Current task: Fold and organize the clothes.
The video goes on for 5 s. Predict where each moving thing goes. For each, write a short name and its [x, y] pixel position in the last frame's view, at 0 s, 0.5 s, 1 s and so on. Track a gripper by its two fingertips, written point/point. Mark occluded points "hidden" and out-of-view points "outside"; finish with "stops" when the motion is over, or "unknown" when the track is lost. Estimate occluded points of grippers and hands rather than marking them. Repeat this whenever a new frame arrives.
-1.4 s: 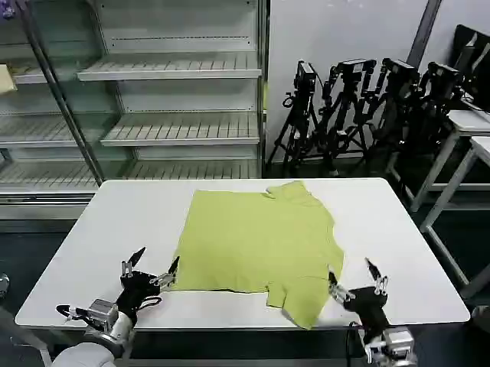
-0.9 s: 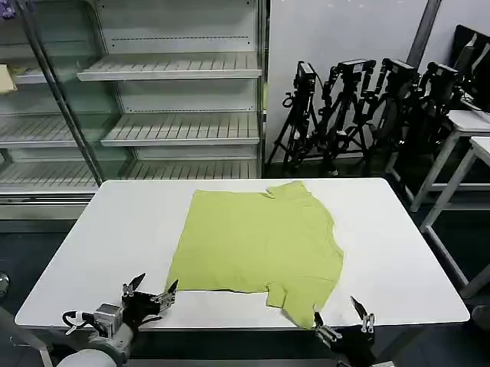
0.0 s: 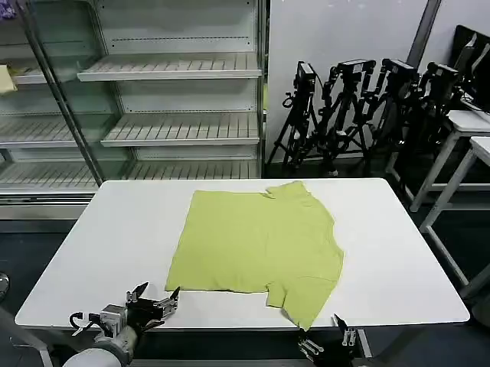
lime green T-shirt: [261, 246] [261, 244] [260, 242] [259, 240] [259, 234] [258, 227] [257, 225] [257, 225] [256, 226] [256, 227] [255, 233]
robot's left gripper: [164, 287]/[165, 287] [170, 289]/[170, 289] [171, 286]/[171, 286] [173, 261]/[173, 261] [178, 247]/[179, 247] [181, 238]/[182, 238] [177, 233]/[187, 234] [167, 229]/[191, 232] [174, 241]/[178, 242] [175, 251]/[176, 251] [173, 256]/[174, 257]
robot's right gripper: [315, 313]/[322, 311] [314, 311]/[314, 311] [314, 299]/[314, 299] [322, 269]/[322, 269] [318, 241]/[318, 241] [316, 224]/[316, 224] [312, 221]/[312, 221] [313, 225]/[337, 219] [329, 247]/[333, 246] [333, 254]/[333, 254] [335, 262]/[335, 262]

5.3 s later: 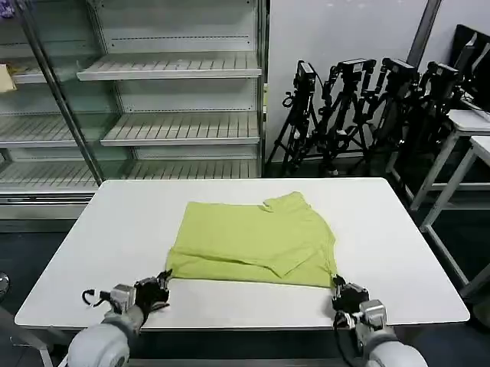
lime green T-shirt: [253, 242] [250, 253] [246, 264] [245, 266] [244, 266] [243, 266] [242, 265] [241, 264] [239, 262] [238, 264] [237, 266]
robot's left gripper: [171, 270]/[171, 270] [141, 298]/[169, 304] [138, 288]/[167, 295] [142, 247]/[169, 252] [154, 227]/[177, 233] [155, 219]/[177, 224] [164, 221]/[172, 223] [170, 225]/[170, 225] [173, 224]/[173, 224] [173, 218]/[173, 218] [174, 229]/[174, 229]
robot's right gripper: [336, 274]/[336, 274] [333, 289]/[334, 289] [325, 283]/[354, 273] [312, 235]/[338, 229] [295, 207]/[318, 204] [286, 202]/[308, 199] [294, 203]/[295, 203] [291, 206]/[291, 206] [294, 204]/[294, 204] [300, 204]/[300, 204] [305, 217]/[305, 217]

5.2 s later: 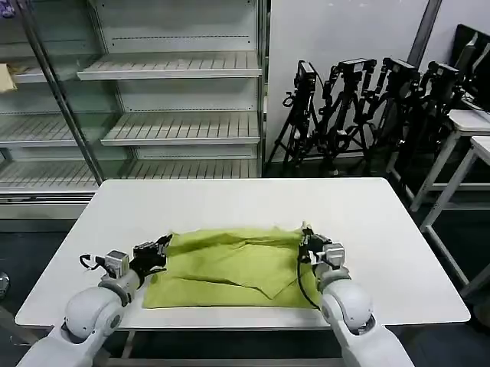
lime green T-shirt: [237, 269] [237, 274] [237, 276] [238, 277] [238, 277] [239, 277] [236, 276] [232, 274] [189, 268] [173, 266] [194, 267]
robot's left gripper: [171, 235]/[172, 235] [169, 246]/[169, 246] [169, 250]/[170, 250] [164, 255]/[176, 259] [155, 248]/[181, 256] [164, 266]/[165, 266] [169, 273]/[170, 273] [171, 271]/[171, 271] [120, 251]/[120, 251] [99, 233]/[100, 233] [162, 242]/[163, 242]
robot's right gripper: [308, 224]/[308, 224] [312, 232]/[312, 232] [313, 239]/[313, 239] [316, 242]/[316, 242] [305, 252]/[332, 246] [314, 254]/[343, 248] [314, 256]/[345, 250] [316, 253]/[347, 248] [317, 253]/[348, 248] [323, 252]/[355, 248] [335, 253]/[367, 249]

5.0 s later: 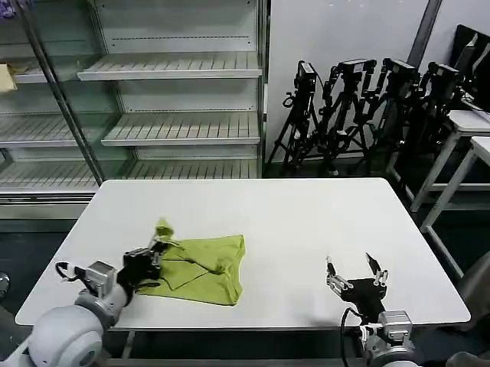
lime green T-shirt: [194, 267] [199, 267] [200, 268] [200, 269] [200, 269] [200, 269] [201, 269] [184, 266] [126, 258] [153, 265] [181, 269]
robot's left gripper: [162, 242]/[163, 242] [201, 246]/[201, 246] [203, 244]/[227, 255] [214, 229]/[240, 237] [165, 236]/[191, 241] [162, 258]/[162, 258] [171, 263]/[171, 263] [168, 263]/[168, 263] [88, 237]/[88, 237] [101, 226]/[101, 226] [212, 261]/[212, 261]
robot's right gripper: [335, 253]/[367, 249] [347, 250]/[381, 247] [345, 250]/[379, 247] [341, 248]/[374, 245] [337, 247]/[370, 244] [337, 247]/[369, 244] [337, 248]/[369, 245] [334, 248]/[366, 245] [327, 246]/[359, 242] [329, 249]/[361, 245] [338, 247]/[370, 243]

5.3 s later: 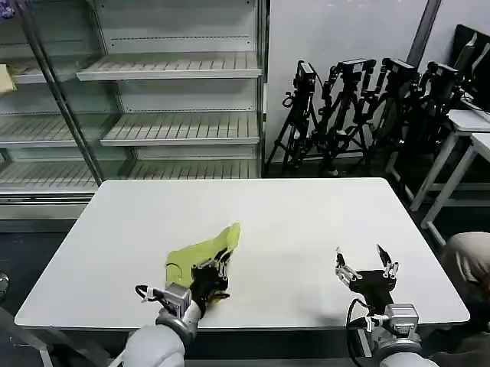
lime green T-shirt: [201, 268] [155, 245] [109, 222] [150, 252] [183, 266] [211, 262] [228, 268] stops
robot's left gripper: [229, 254]/[229, 254] [189, 223]/[189, 223] [116, 196]/[116, 196] [159, 239]/[159, 239] [211, 253]/[211, 253] [229, 232]/[253, 249] [250, 218]/[277, 235] [194, 197]/[222, 210] [150, 209]/[178, 221] [138, 215]/[167, 227] [138, 216]/[167, 228]
robot's right gripper: [344, 244]/[377, 241] [343, 242]/[376, 239] [339, 241]/[372, 238] [343, 244]/[376, 241] [347, 240]/[381, 238] [363, 232]/[399, 230] [360, 222]/[394, 221] [348, 212]/[380, 210] [318, 211]/[348, 206] [303, 215]/[332, 209] [302, 215]/[331, 209]

